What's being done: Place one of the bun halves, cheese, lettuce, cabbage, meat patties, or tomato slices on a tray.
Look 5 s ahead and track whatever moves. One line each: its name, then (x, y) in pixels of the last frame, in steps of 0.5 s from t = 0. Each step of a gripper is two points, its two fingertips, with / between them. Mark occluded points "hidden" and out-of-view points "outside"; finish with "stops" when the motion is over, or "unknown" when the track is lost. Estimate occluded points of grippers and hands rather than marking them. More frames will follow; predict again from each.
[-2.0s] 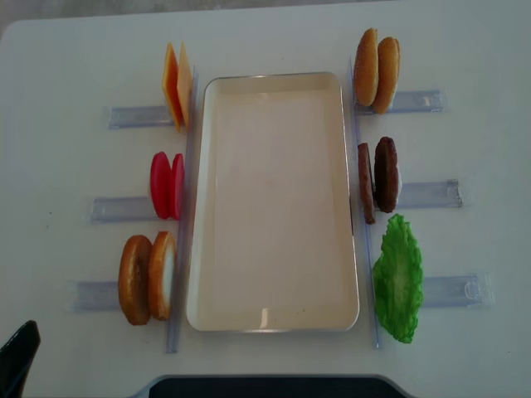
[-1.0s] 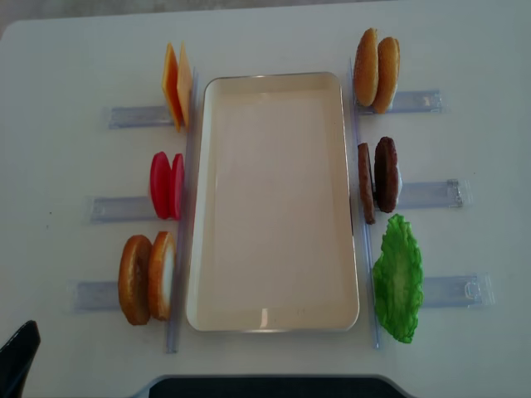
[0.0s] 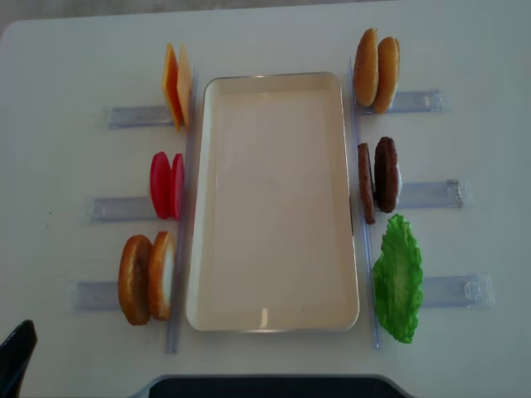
robot's left gripper: outside/(15, 319) outside/(11, 336) outside outside/(36, 244) outside/(56, 238) outside/(61, 236) (36, 257)/(97, 248) (95, 281)/(157, 274) (128, 260)/(186, 252) (143, 263)/(200, 256) (153, 267)/(209, 261)

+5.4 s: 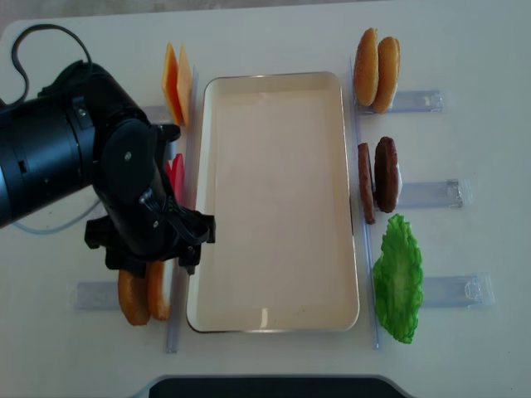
bun half with white cut face: (162, 275) (161, 276) (160, 276) (162, 261) (165, 240) (186, 234) (215, 236) (234, 228) (246, 216) (265, 236) (267, 230)
robot's left gripper: (149, 265)/(199, 261) (150, 269)/(196, 265) (150, 272)/(183, 270) (143, 276)/(155, 277) (152, 250)/(163, 250) (152, 230)/(163, 231) (208, 253)/(219, 252) (232, 233)/(241, 231) (244, 225)/(251, 222) (266, 239)/(272, 236) (269, 234)/(275, 231)

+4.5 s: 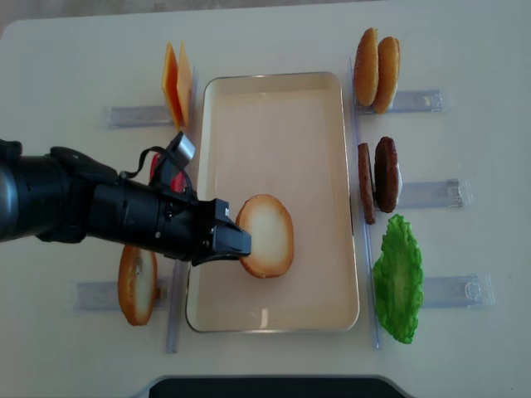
bun half with white cut face: (265, 236) (267, 231) (269, 225) (271, 220) (274, 225) (274, 229) (272, 232) (274, 238) (273, 241) (272, 243) (271, 245)
robot's left gripper: (266, 240)/(272, 237) (269, 234)/(275, 231) (274, 228)/(279, 225) (275, 226)/(280, 222) (279, 235)/(285, 232) (276, 239)/(286, 232) (271, 246)/(295, 229) (268, 257)/(294, 242) (254, 259)/(282, 246) (263, 192)/(293, 180) (209, 145)/(248, 136)

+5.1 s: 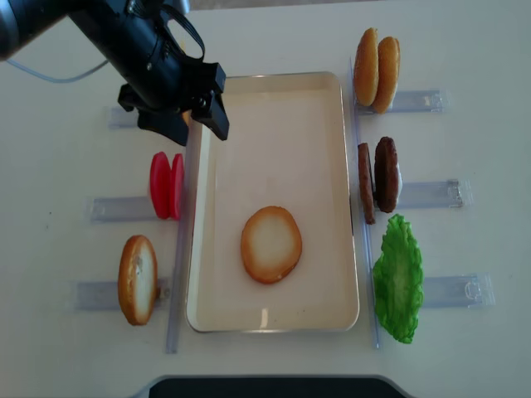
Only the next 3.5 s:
robot's left gripper: (193, 141)/(238, 133) (104, 81)/(155, 77) (28, 79)/(80, 75) outside/(44, 35) outside outside outside/(24, 320) outside/(36, 324)

